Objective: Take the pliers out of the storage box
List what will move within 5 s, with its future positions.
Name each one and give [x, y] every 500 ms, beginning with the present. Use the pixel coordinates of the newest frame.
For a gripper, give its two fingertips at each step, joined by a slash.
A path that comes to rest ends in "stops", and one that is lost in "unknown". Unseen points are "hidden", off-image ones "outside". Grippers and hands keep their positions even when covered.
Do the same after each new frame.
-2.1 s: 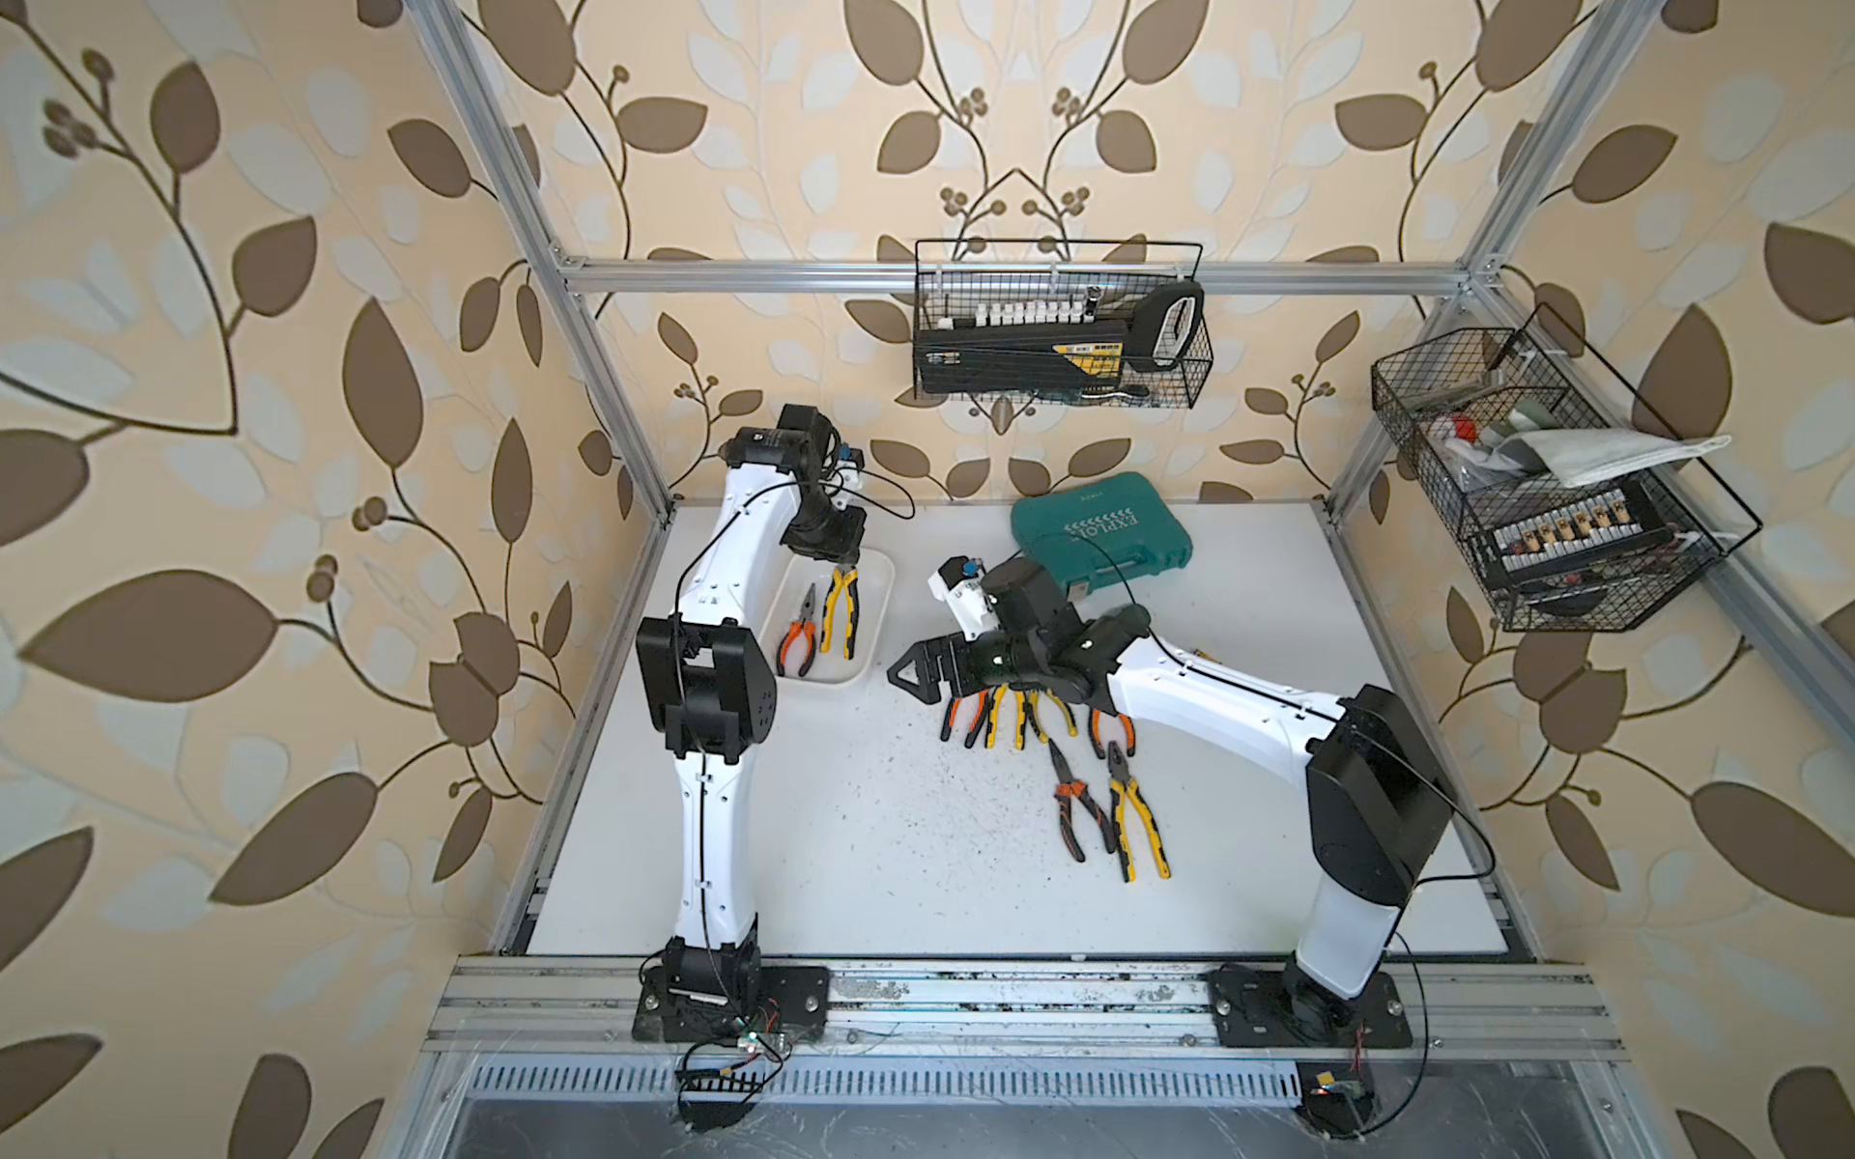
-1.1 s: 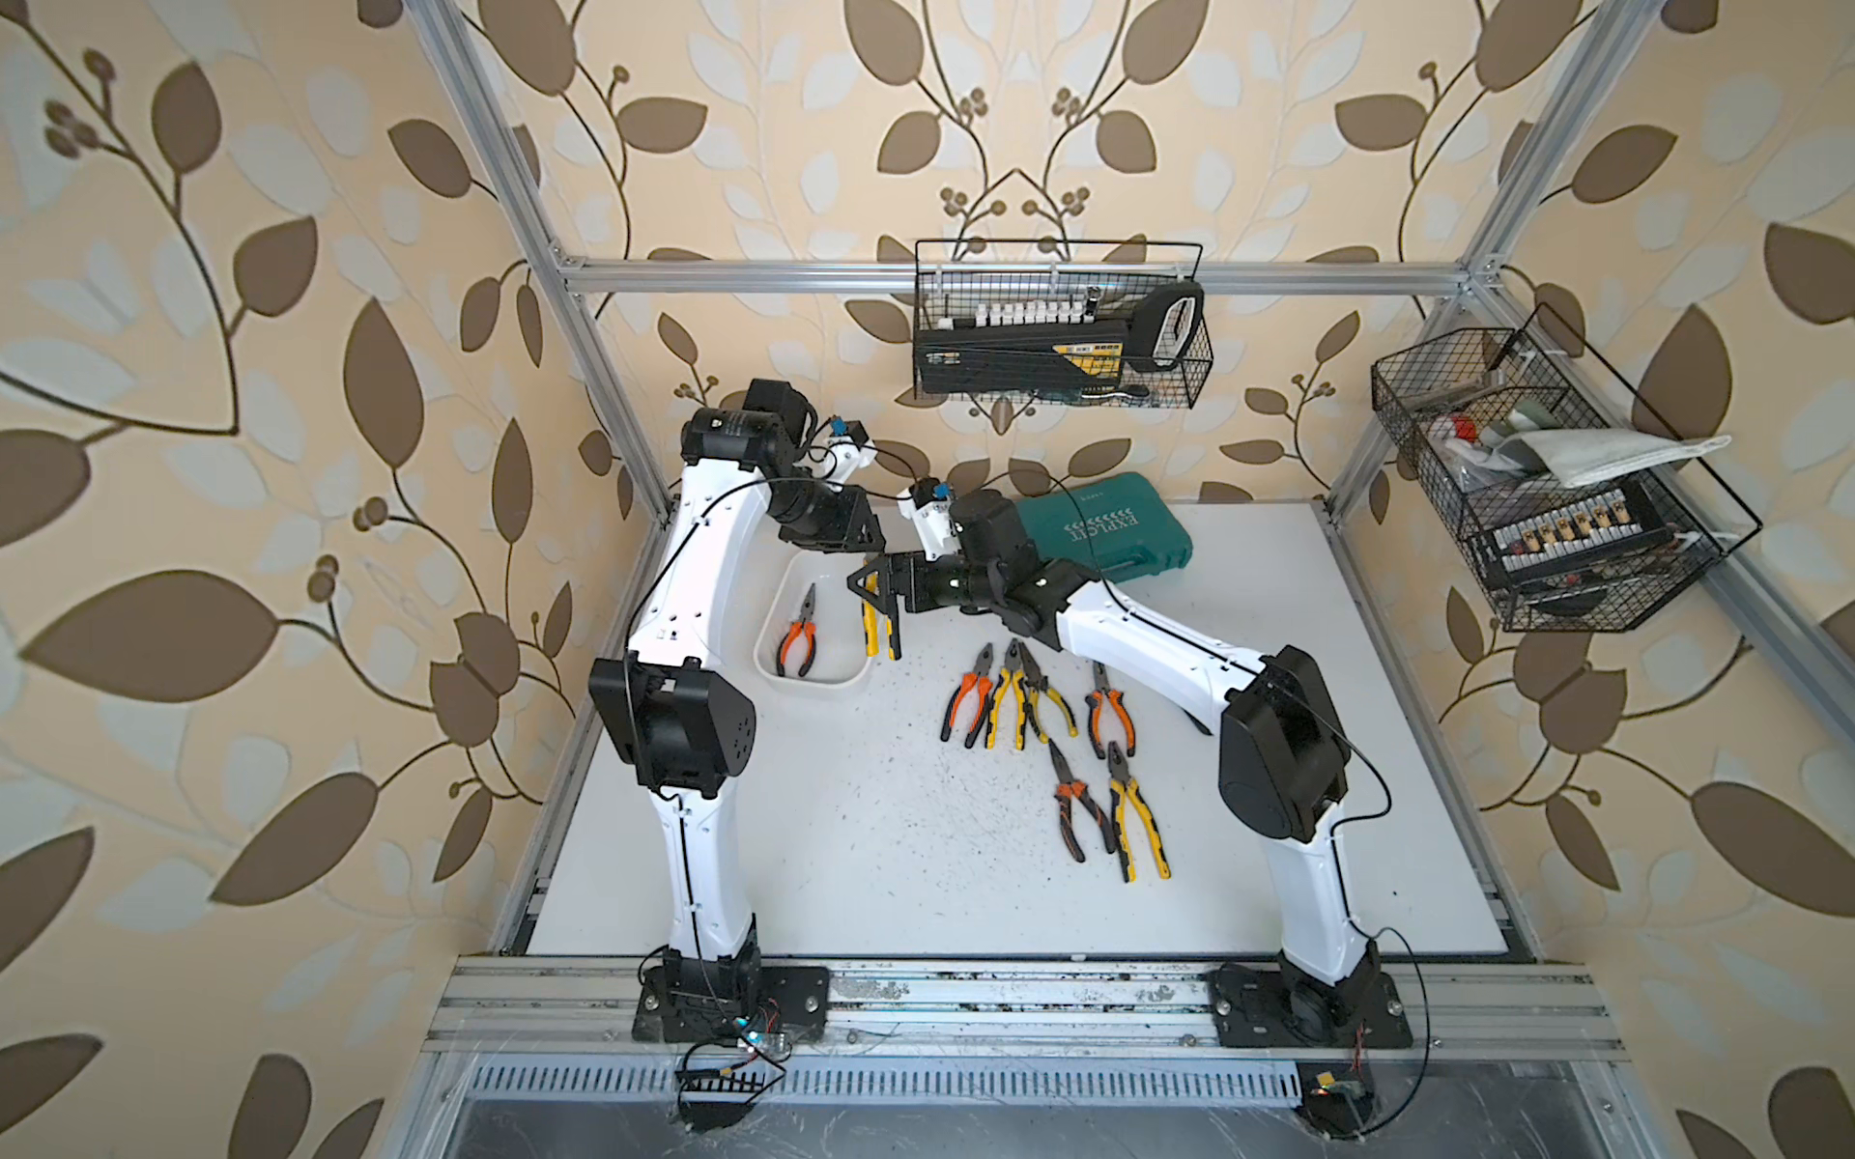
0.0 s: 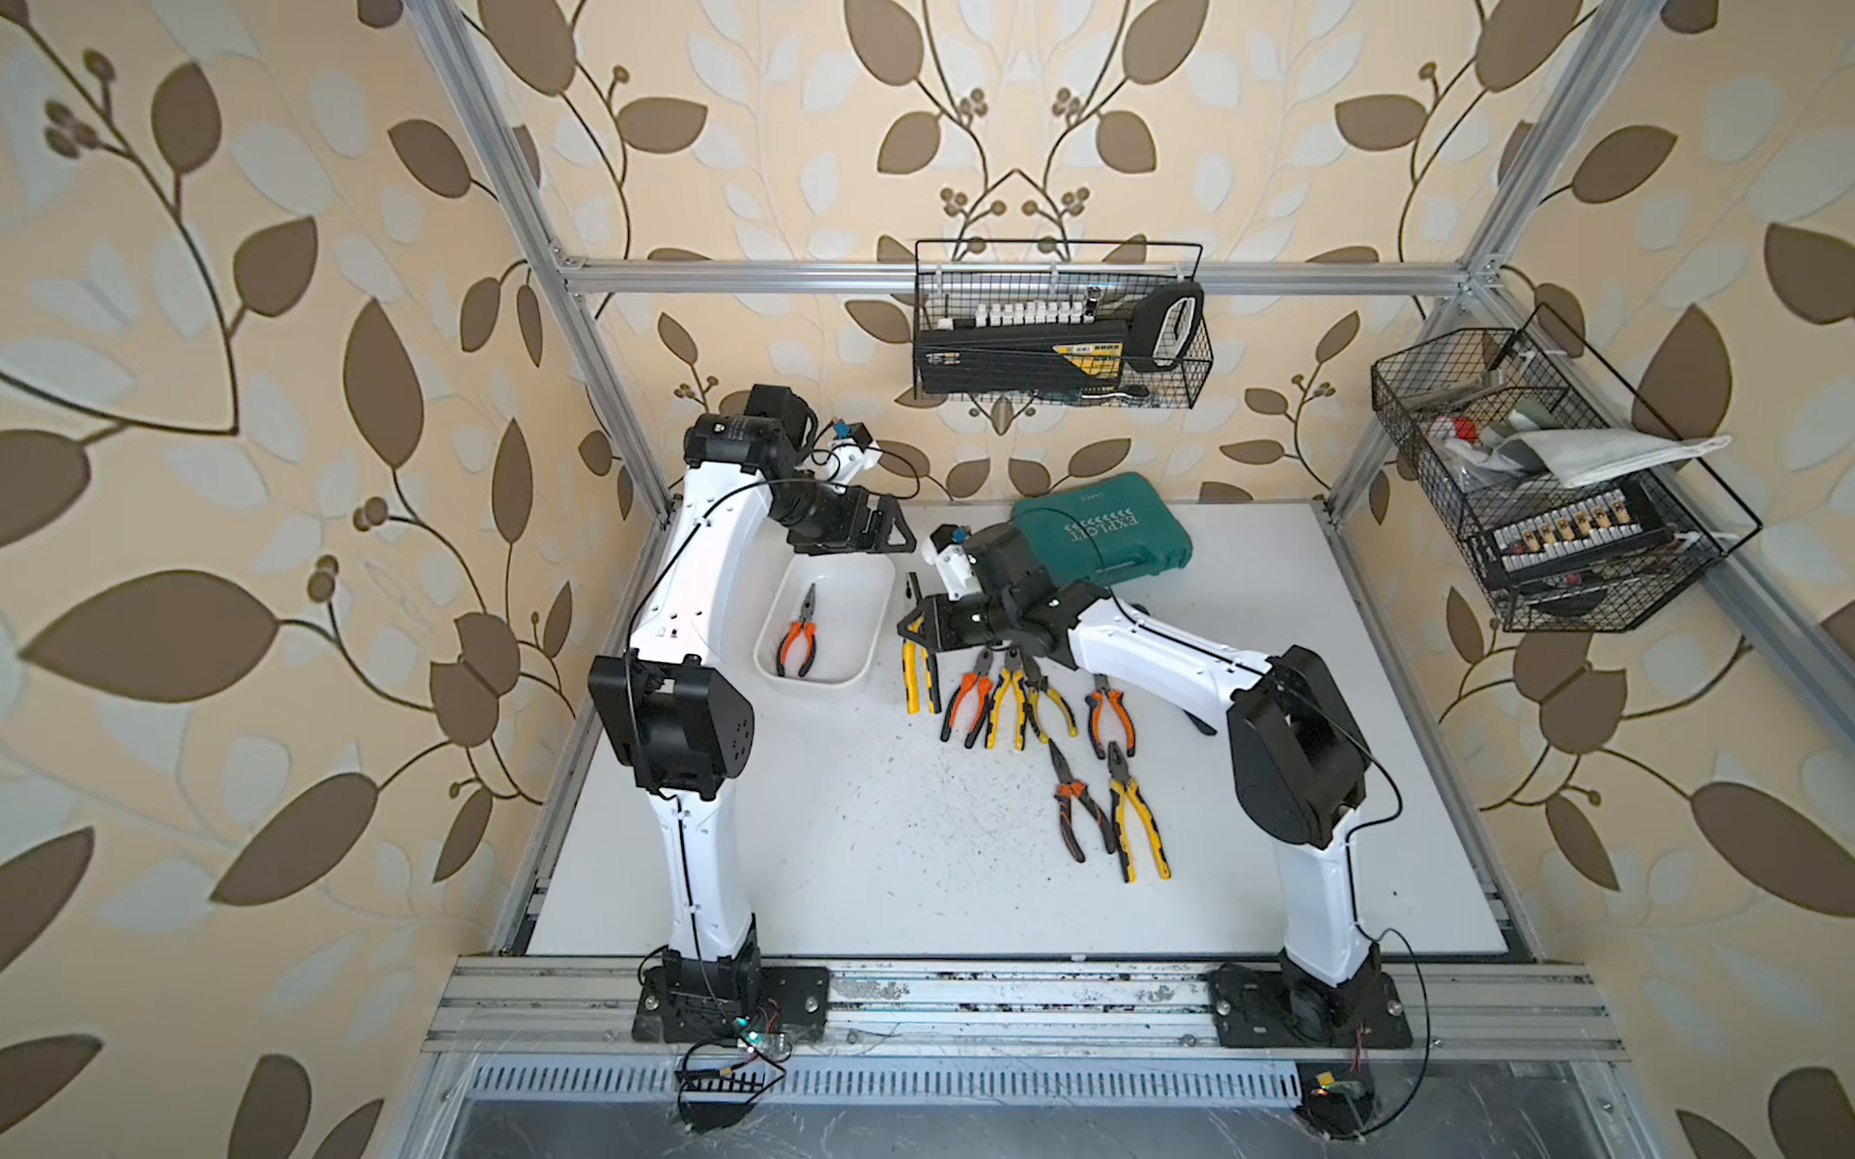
yellow and black pliers: [919, 646] [1075, 687] [1147, 732] [1188, 768] stops
robot's left gripper: [855, 547]/[912, 546] [912, 572]/[953, 587] [1022, 626]/[1053, 663] [1063, 683]/[1092, 733] [1065, 683]/[1093, 737] [1060, 681]/[1086, 738] [990, 624]/[1027, 665] [834, 578]/[894, 589] [800, 598]/[855, 600] [796, 609]/[841, 614] [811, 615]/[829, 617]
robot's right gripper: [902, 626]/[912, 625] [1057, 664]/[1067, 665] [1173, 724]/[1185, 725] [1163, 750]/[1175, 751] [1145, 757]/[1173, 762] [1154, 741]/[1194, 746] [1141, 686]/[1199, 690] [1008, 652]/[1066, 626] [914, 634]/[971, 604] [903, 634]/[958, 603] [899, 643]/[953, 612]

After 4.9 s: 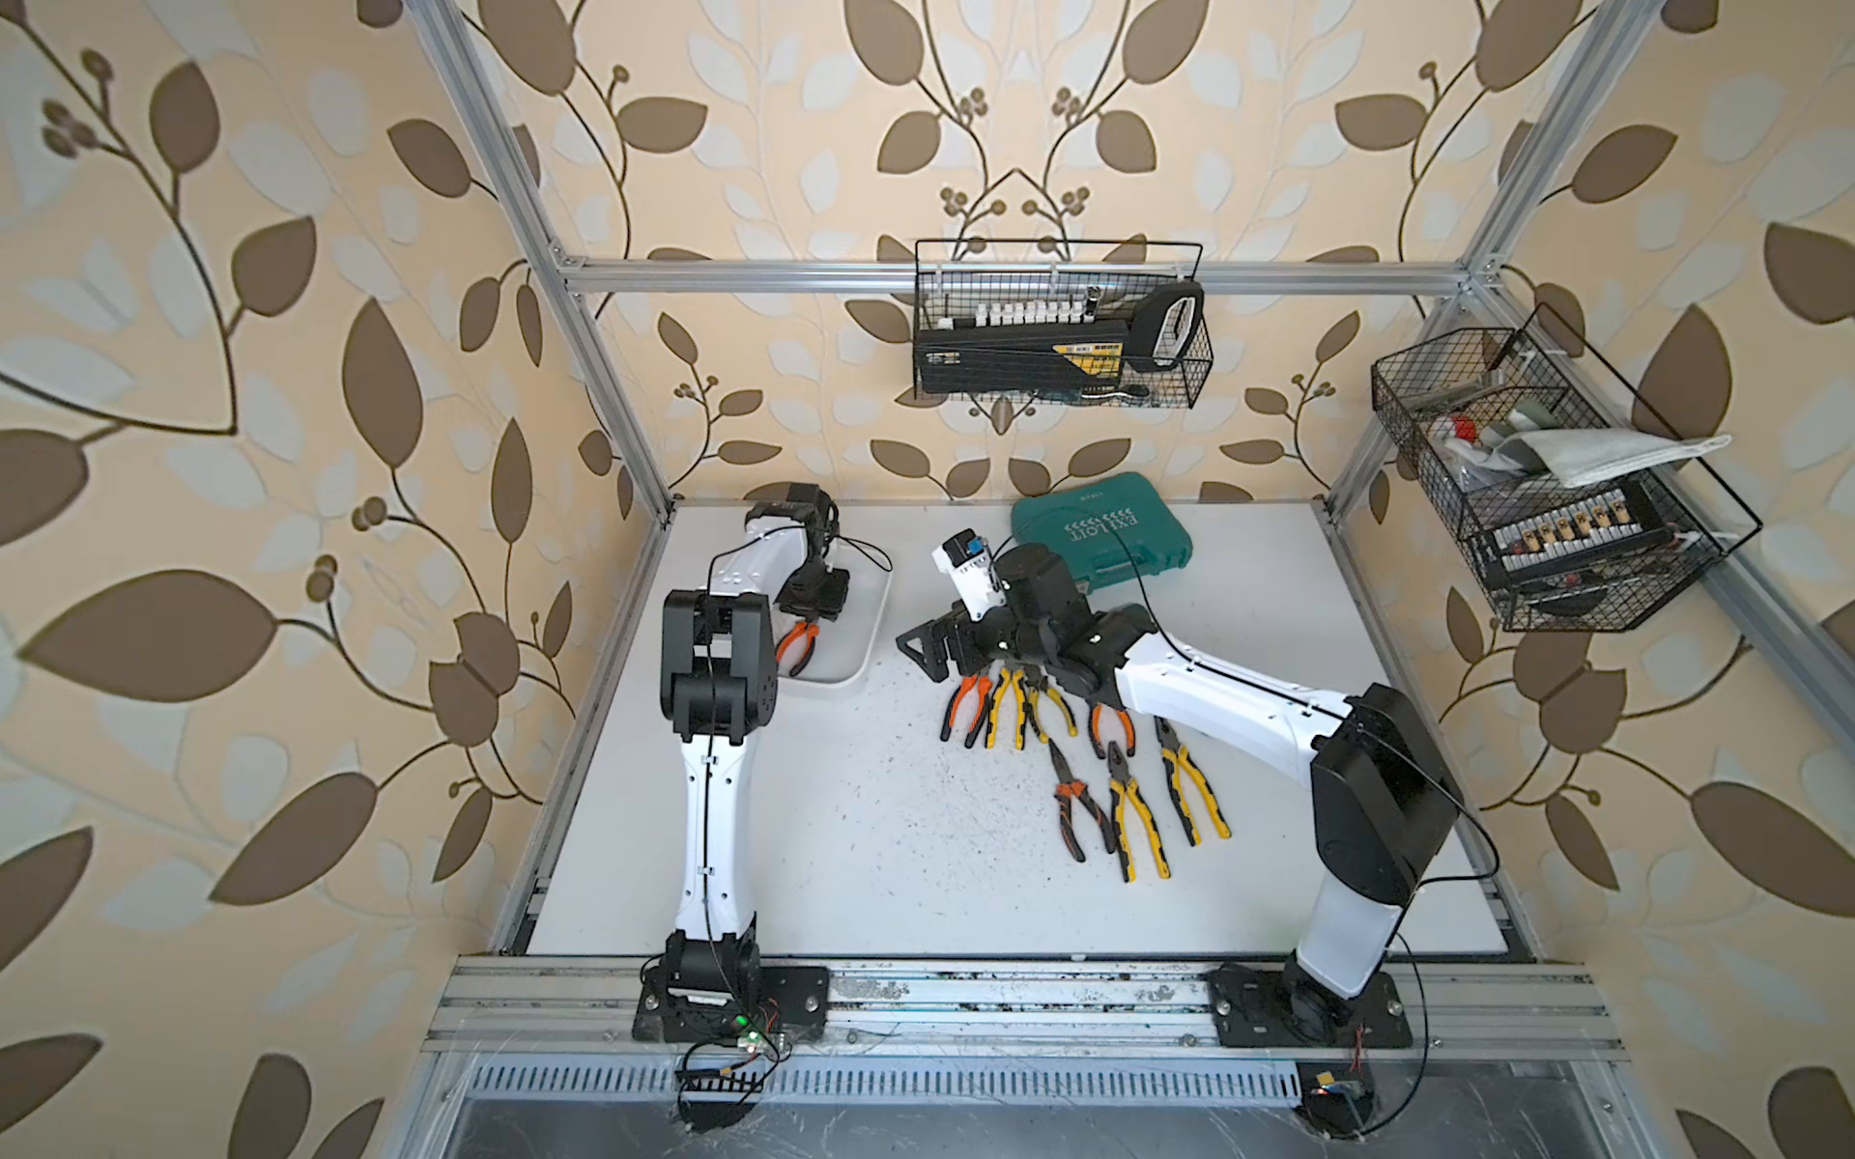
orange and black pliers: [797, 635] [808, 630] [807, 594] [849, 588] [902, 599] [915, 600] [932, 616] [972, 677] [990, 758] [996, 805] [997, 808]
robot's left gripper: [807, 614]/[833, 618] [815, 615]/[825, 617] [808, 571]/[819, 572] [848, 553]/[861, 552] [906, 564]/[918, 562] [918, 563]/[930, 561] [893, 561]/[952, 558] [907, 550]/[959, 578] [903, 620]/[938, 670] [894, 696]/[919, 756] [894, 719]/[913, 783]
robot's right gripper: [899, 642]/[953, 611] [899, 642]/[953, 613] [901, 641]/[958, 621] [898, 628]/[954, 622] [899, 582]/[937, 593] [905, 584]/[917, 589] [920, 600]/[929, 604] [998, 651]/[1007, 654] [973, 749]/[984, 751] [987, 799]/[998, 802] [983, 801]/[998, 805]

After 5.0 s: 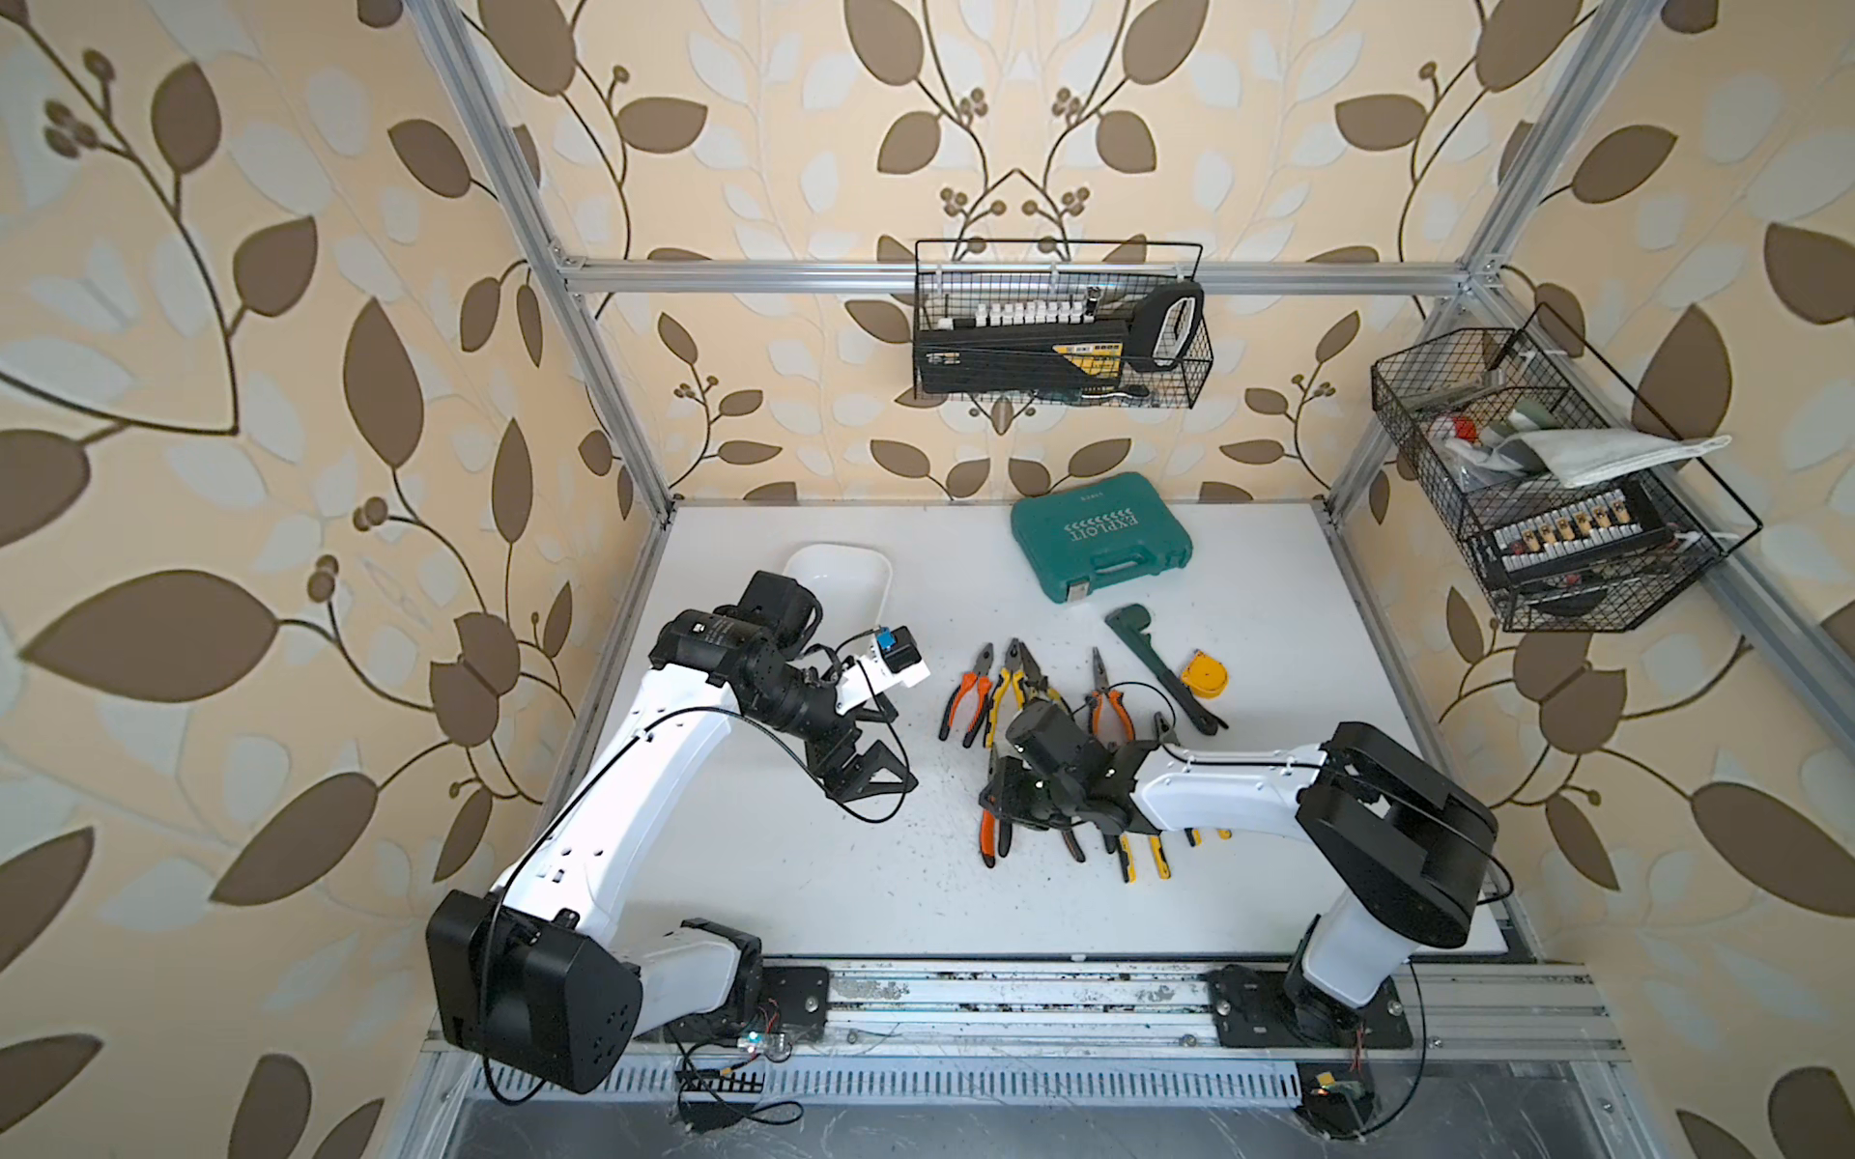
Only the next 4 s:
robot's left gripper: [894, 719]/[913, 783] [893, 720]/[912, 785] [890, 703]/[918, 763] [778, 611]/[848, 635] [698, 667]/[773, 658] [696, 681]/[768, 670] [710, 664]/[781, 656] stops
robot's right gripper: [982, 801]/[999, 806] [985, 800]/[1019, 811] [994, 797]/[1057, 807] [1098, 685]/[1175, 686] [1214, 660]/[1293, 670] stops

